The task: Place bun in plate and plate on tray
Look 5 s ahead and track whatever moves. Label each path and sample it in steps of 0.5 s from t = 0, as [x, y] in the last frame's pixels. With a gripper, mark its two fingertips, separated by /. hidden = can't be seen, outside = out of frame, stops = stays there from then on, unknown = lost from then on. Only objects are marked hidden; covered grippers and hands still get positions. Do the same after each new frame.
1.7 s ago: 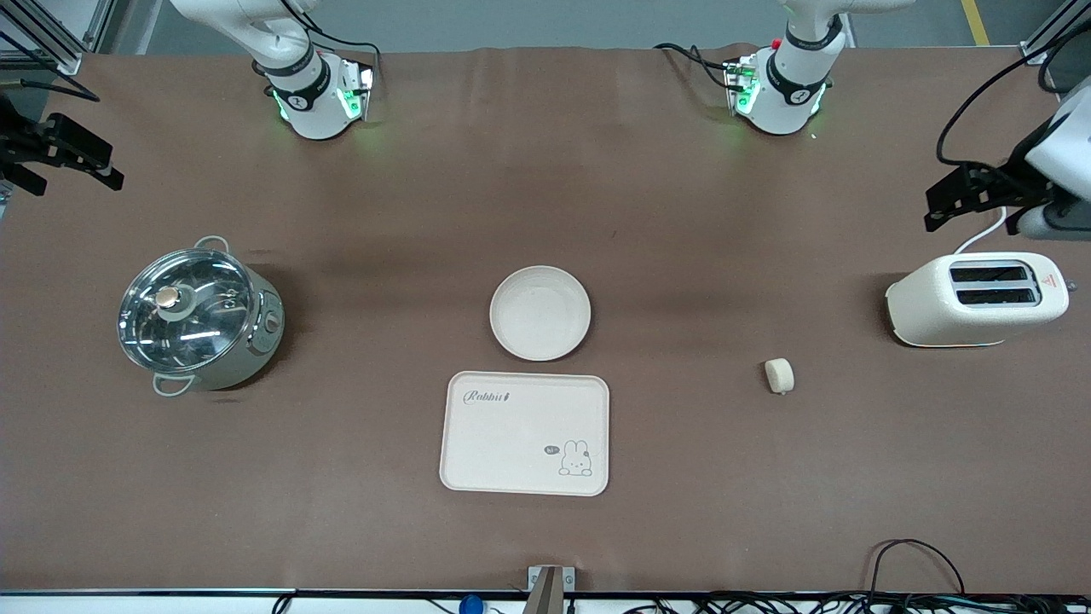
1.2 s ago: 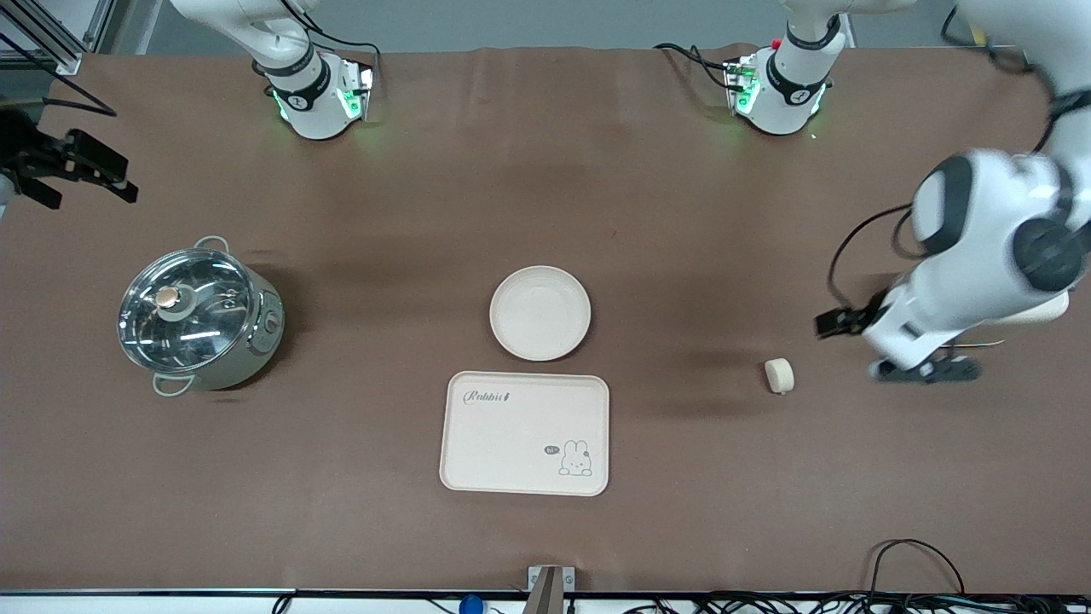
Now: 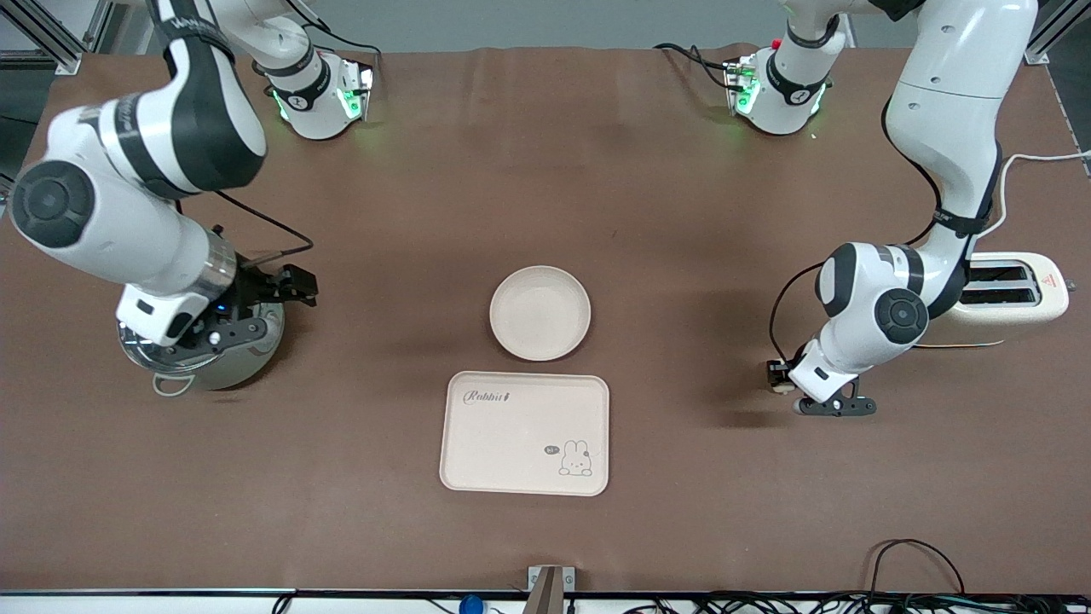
small white bun: [779, 375] [723, 353] hidden hidden hidden [552, 298] stops
robot's left gripper: [772, 383]/[795, 383] [744, 373]/[748, 373] [584, 307]/[587, 306] [537, 314]/[562, 305] [589, 338]/[637, 326] [789, 370]/[849, 368] [844, 313]/[914, 314] [912, 226]/[988, 229] [911, 230]/[987, 237] [920, 228]/[998, 236] [924, 230]/[998, 238]
robot's right gripper: [253, 317]/[310, 301] [293, 332]/[347, 314] [318, 330]/[370, 312] [329, 330]/[381, 311] [377, 319]/[428, 301] [449, 327]/[492, 313] [467, 332]/[501, 322] [485, 321]/[507, 315] [489, 320]/[504, 315] stops

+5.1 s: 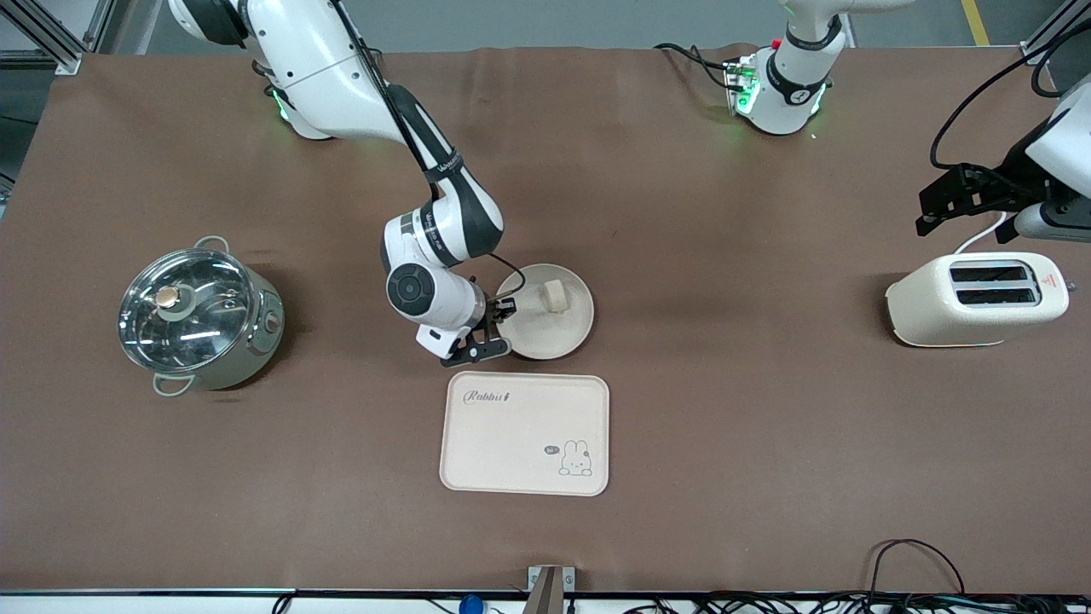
small white bun: [556, 295] [551, 300] [544, 329] [549, 385] [552, 415] [552, 424] [552, 433] stops
round cream plate: [544, 310] [539, 315] [528, 344] [528, 398] [530, 426] [529, 433] stops
robot's right gripper: [495, 319]/[497, 318] [492, 320]/[494, 319] [474, 339]/[476, 338] [474, 394]/[475, 394] [479, 427]/[481, 427] [469, 428]/[486, 430] [387, 430]/[436, 427] [292, 389]/[353, 383] [144, 318]/[212, 313] [44, 204]/[116, 198] [47, 187]/[119, 180]

